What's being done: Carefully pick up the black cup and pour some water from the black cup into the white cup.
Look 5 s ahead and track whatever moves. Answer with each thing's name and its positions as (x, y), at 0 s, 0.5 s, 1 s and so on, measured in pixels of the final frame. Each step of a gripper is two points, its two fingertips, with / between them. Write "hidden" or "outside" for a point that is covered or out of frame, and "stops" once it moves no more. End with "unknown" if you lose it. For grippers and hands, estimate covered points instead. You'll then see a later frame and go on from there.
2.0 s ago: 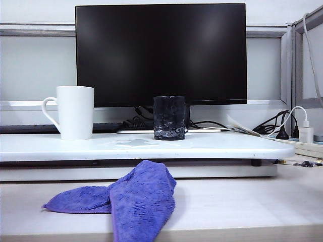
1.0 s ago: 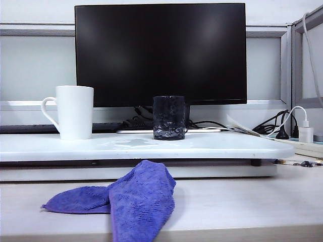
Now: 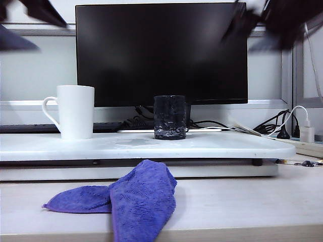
black glass cup: (170, 118) (170, 118) (169, 117) (169, 117) (169, 117) (172, 117) (171, 117) (167, 55) (137, 28) (125, 58) (113, 71)
robot's left gripper: (39, 48)/(67, 28) (54, 52)/(82, 33) (53, 53)/(81, 34) (52, 53)/(81, 35) (51, 61)/(80, 43) (51, 62)/(80, 44) (45, 67)/(76, 50) (41, 63)/(73, 51) (31, 26)/(63, 17) (11, 26)/(46, 16) (7, 40)/(42, 32)
robot's right gripper: (221, 42)/(249, 51) (198, 94)/(223, 99) (186, 110)/(208, 111) (182, 122)/(205, 120) (181, 117)/(195, 116) (187, 118)/(189, 118) (188, 117)/(188, 117) (186, 52)/(187, 52) (157, 29)/(158, 30) (139, 63)/(139, 63) (134, 64)/(134, 64)

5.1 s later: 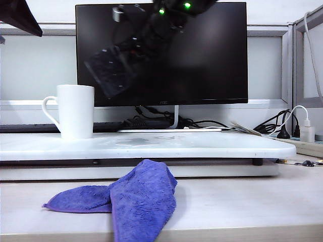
black glass cup: (110, 72) (112, 74) (113, 77) (115, 78) (109, 75) (111, 74) (112, 72) (113, 70) (113, 69) (108, 65) (117, 52)
robot's left gripper: (7, 42)/(42, 34) (5, 48)/(40, 41) (4, 49)/(40, 42) (4, 49)/(40, 42) (4, 49)/(40, 42) (5, 49)/(40, 42) (4, 51)/(39, 43) stops
robot's right gripper: (128, 63)/(129, 63) (128, 60)/(129, 60) (128, 64)/(128, 63) (129, 63)/(129, 62) (122, 59)/(123, 59) (122, 56)/(123, 56) (122, 54)/(122, 53) (121, 51)/(122, 51) (121, 51)/(121, 50) (120, 49)/(121, 49) (127, 37)/(128, 37)

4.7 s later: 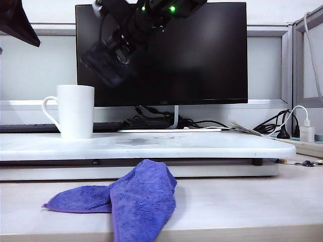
black glass cup: (104, 64) (126, 45) (141, 48) (151, 58) (168, 12) (170, 77) (171, 107) (169, 115) (167, 117) (167, 117) (164, 118)
robot's left gripper: (4, 52)/(39, 44) (4, 52)/(39, 44) (3, 53)/(39, 44) (4, 53)/(40, 44) (3, 54)/(39, 45) (3, 55)/(39, 46) (2, 58)/(38, 49) (2, 59)/(38, 50) stops
robot's right gripper: (120, 47)/(120, 47) (142, 42)/(143, 42) (166, 34)/(166, 34) (170, 62)/(170, 62) outside (193, 75)/(194, 75) (191, 112)/(192, 112) (190, 121)/(191, 121) (187, 116)/(188, 116) (187, 116)/(188, 116) (180, 117)/(197, 119)

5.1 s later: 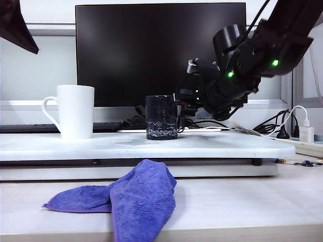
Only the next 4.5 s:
robot's left gripper: (1, 61)/(37, 52) outside/(33, 22) outside outside outside outside outside outside outside outside
robot's right gripper: (180, 117)/(197, 118) (194, 51)/(212, 54) outside outside outside outside outside outside outside outside

